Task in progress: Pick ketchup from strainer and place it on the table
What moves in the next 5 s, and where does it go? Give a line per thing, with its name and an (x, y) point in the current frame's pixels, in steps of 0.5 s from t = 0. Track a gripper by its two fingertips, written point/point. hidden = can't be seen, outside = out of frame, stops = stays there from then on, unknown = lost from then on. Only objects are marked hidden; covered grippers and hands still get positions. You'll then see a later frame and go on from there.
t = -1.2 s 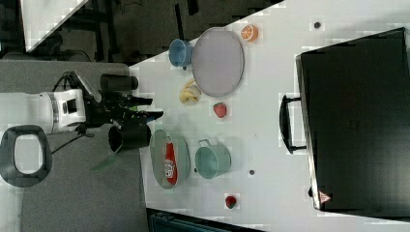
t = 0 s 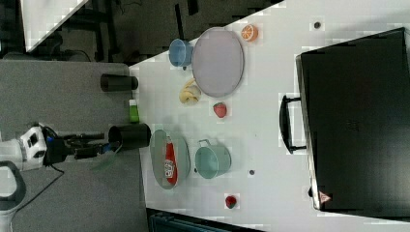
red ketchup bottle: (170, 163) (170, 163) (170, 163) (170, 163) (171, 162) (163, 162) (146, 164) (133, 156) (122, 142) (141, 123) (176, 112)
black robot gripper: (120, 145)/(104, 137) (135, 153)/(122, 149) (150, 161)/(140, 162) (166, 165)/(157, 165) (175, 165)/(168, 164) (167, 166)/(161, 165) (152, 169)/(146, 168) (139, 163)/(133, 161) (128, 150)/(121, 147) (147, 132)/(139, 128) (182, 123)/(174, 118)

